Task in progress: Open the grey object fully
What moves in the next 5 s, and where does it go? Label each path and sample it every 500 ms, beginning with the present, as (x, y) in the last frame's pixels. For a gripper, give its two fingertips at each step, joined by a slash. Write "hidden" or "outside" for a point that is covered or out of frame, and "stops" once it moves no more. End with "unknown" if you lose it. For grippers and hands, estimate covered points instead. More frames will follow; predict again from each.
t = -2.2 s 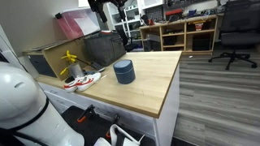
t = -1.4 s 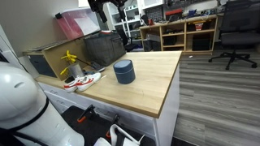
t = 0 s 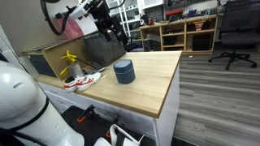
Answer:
gripper: (121, 40)/(110, 41) (120, 52)/(112, 52) (121, 57)/(114, 56) (124, 60)/(117, 58) (121, 63)/(118, 61) (120, 60)/(120, 60) (123, 63)/(123, 63) (122, 64)/(121, 64) stops

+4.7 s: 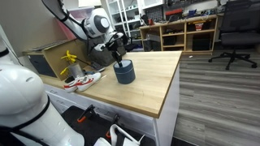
round grey bin lid: (122, 64) (123, 62) (126, 56) (123, 55) stops
gripper: (121, 66)/(121, 66) (121, 63)/(119, 62) (121, 50)/(116, 48) (121, 41)/(116, 38) (122, 41)/(117, 38) (122, 44)/(114, 43) (119, 38)/(110, 40) (113, 30)/(104, 34) (111, 22)/(102, 27) (111, 20)/(102, 25) (113, 28)/(104, 32)

